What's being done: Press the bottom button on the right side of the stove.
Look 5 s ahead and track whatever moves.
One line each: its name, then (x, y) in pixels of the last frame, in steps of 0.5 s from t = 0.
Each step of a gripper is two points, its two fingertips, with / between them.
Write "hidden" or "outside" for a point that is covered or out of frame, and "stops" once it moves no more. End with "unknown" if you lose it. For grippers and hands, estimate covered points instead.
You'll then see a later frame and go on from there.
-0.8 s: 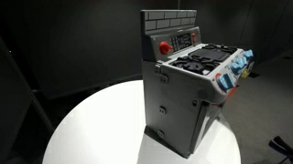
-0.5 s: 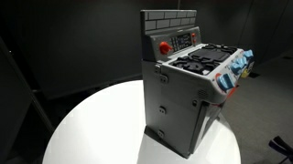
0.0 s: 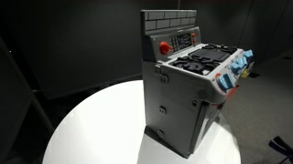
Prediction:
black robot gripper: outside (272, 41)/(284, 36) (242, 40)/(255, 35) (218, 39)/(231, 36) (206, 40)/(218, 36) (200, 40)/(212, 37) (197, 41)/(210, 38) (196, 41)/(208, 38) (202, 42)/(215, 39) (218, 43)/(230, 39) (242, 42)/(253, 38)

